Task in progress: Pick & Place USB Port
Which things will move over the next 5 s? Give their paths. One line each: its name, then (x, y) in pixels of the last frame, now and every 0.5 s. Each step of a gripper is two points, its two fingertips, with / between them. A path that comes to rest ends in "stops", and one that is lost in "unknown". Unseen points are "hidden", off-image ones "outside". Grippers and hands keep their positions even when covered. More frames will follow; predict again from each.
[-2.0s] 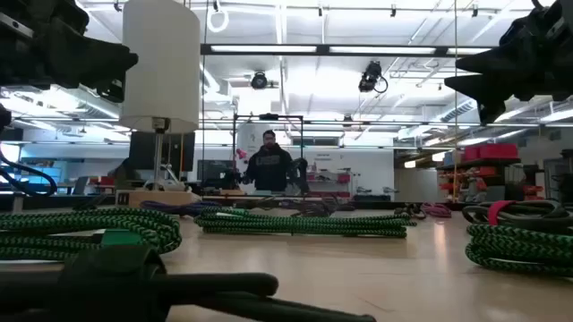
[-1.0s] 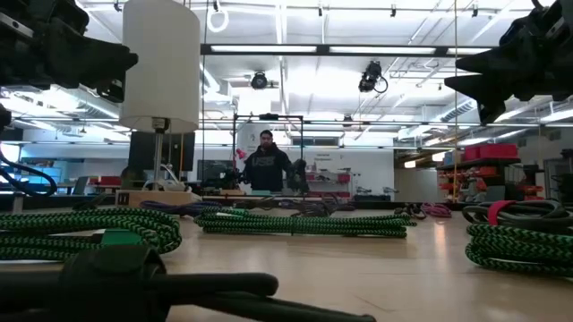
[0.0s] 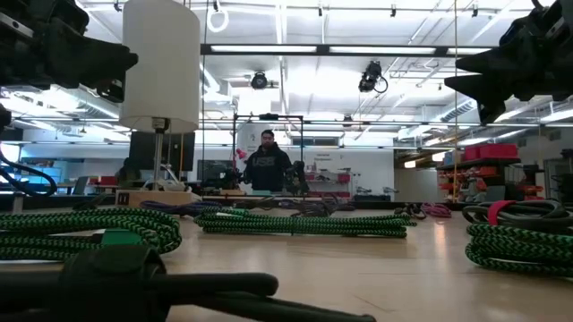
pink coiled cable: (436, 210) (436, 210) (436, 210) (436, 210) (436, 210) (436, 210) (436, 210) (436, 210) (435, 210) (398, 131) hidden
robot's left gripper: (134, 58)/(126, 53) (134, 58)/(126, 53) (140, 48)/(133, 43) (145, 43)/(139, 38) (146, 47)/(140, 41) (146, 50)/(140, 44) (146, 50)/(140, 44) (146, 51)/(140, 45) (146, 51)/(140, 45) (145, 41)/(139, 34) (133, 0)/outside
robot's right gripper: (455, 67)/(445, 83) (455, 67)/(445, 83) (442, 65)/(442, 78) (451, 47)/(458, 58) (422, 121)/(435, 126) (422, 171)/(444, 175) (425, 195)/(450, 197) (424, 214)/(448, 214) (439, 218)/(440, 218) (398, 137)/(398, 138) outside

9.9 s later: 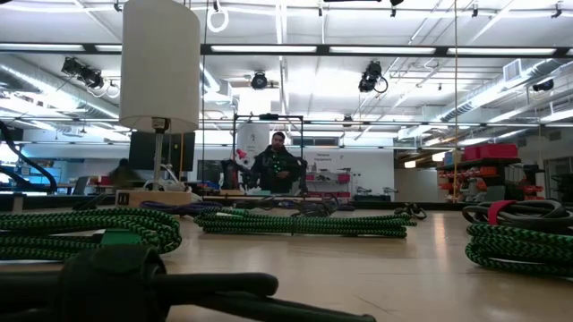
purple coiled cable: (180, 209) (180, 209) (180, 209) (180, 209) (180, 209) (178, 209) (147, 164) (97, 91) (21, 26) (4, 13) hidden
robot's left gripper: outside outside (135, 130)/(132, 131) (178, 136)/(174, 138) (190, 185)/(176, 192) (183, 210)/(167, 218) (150, 216)/(148, 216) (101, 102)/(100, 102) outside outside outside
robot's right gripper: outside outside outside outside outside outside outside/(323, 1) outside/(323, 4) (315, 0)/(323, 8) (317, 4)/(326, 10) (318, 15)/(328, 19)

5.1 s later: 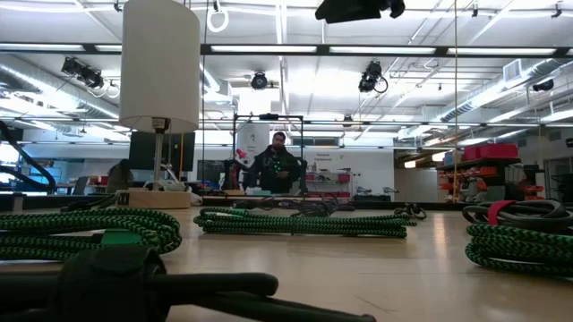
black USB cable: (88, 205) (88, 205) (88, 205) (88, 205) (88, 205) (88, 205) (88, 205) (88, 205) (88, 205) (95, 197) (143, 139)
robot's left gripper: outside outside outside outside outside (92, 124)/(83, 125) (95, 175)/(81, 177) (102, 182)/(72, 185) (94, 217)/(61, 228) (78, 225)/(74, 226) (146, 152)/(143, 152)
robot's right gripper: (318, 17)/(328, 21) (318, 27)/(328, 30) (318, 30)/(328, 32) (318, 30)/(328, 32) (314, 27)/(324, 31) stops

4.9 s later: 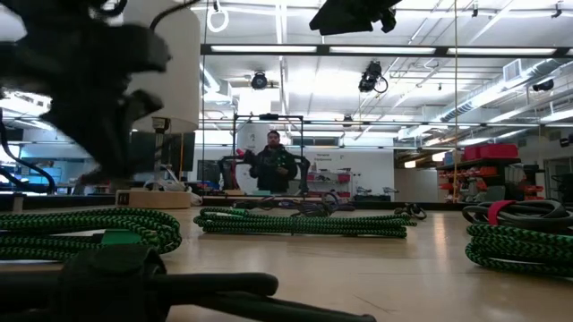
black USB cable: (124, 168) (222, 21) hidden (256, 3) (269, 3) (276, 5) (348, 15) hidden hidden hidden hidden
robot's left gripper: (130, 171)/(127, 172) (217, 30)/(216, 29) outside outside outside outside outside outside outside stops
robot's right gripper: (312, 27)/(322, 32) (310, 26)/(319, 31) outside/(303, 0) outside outside outside outside outside outside outside outside

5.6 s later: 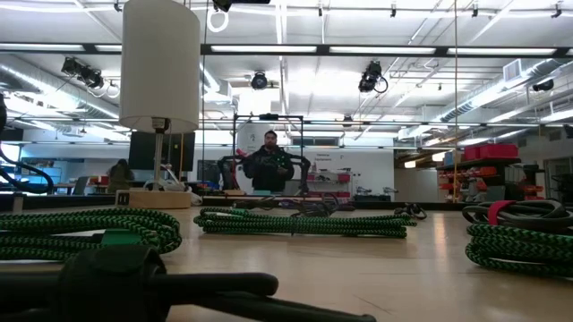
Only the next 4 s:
small black coiled cable: (410, 211) (410, 211) (410, 211) (410, 211) (410, 211) (411, 212) (414, 207) (440, 155) hidden
robot's right gripper: outside outside (456, 167)/(462, 166) (396, 166)/(411, 167) (396, 203)/(416, 199) (409, 216)/(424, 213) (422, 212)/(423, 212) (462, 148)/(463, 148) outside

